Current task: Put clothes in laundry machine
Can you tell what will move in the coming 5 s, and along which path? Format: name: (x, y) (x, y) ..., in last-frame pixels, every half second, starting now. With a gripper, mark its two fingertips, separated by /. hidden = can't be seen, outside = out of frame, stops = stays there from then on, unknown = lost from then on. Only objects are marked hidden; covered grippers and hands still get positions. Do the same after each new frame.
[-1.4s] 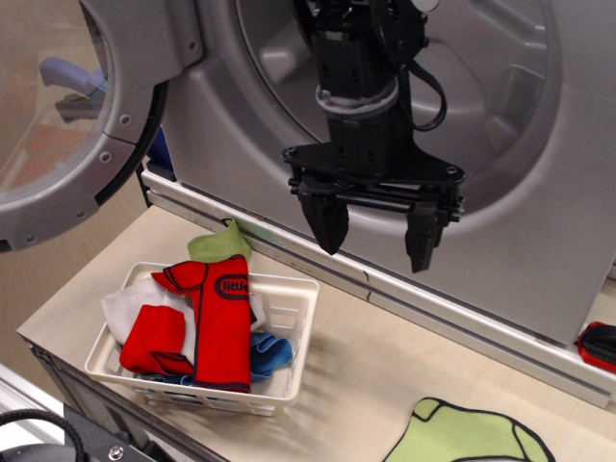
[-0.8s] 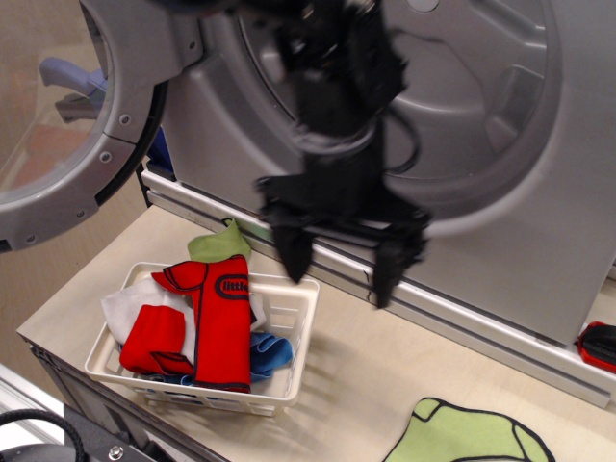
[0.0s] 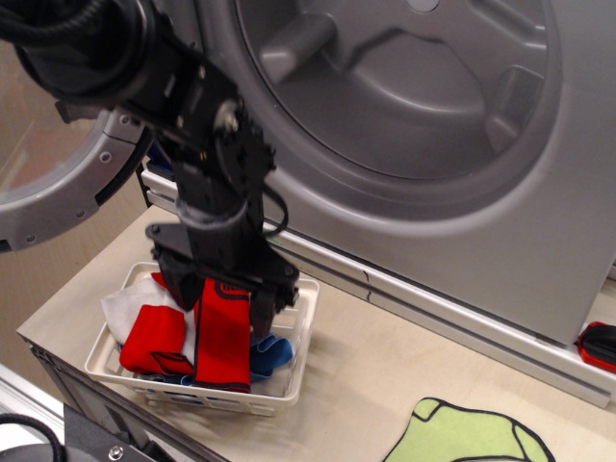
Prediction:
red shirt with logo: (217, 316) (217, 318) (213, 324) (210, 331) (207, 347) (218, 299) (259, 224) (346, 187) (399, 163) (419, 177) (412, 178)
black gripper: (186, 310)/(260, 338) (195, 337)/(269, 365) (189, 352)/(260, 374) (189, 359)/(250, 373) (204, 346)/(228, 354) (218, 292)/(241, 300) (264, 212)/(286, 222) (350, 176)/(372, 186) (399, 151)/(423, 162) (399, 155)/(447, 164) (383, 145)/(449, 151)

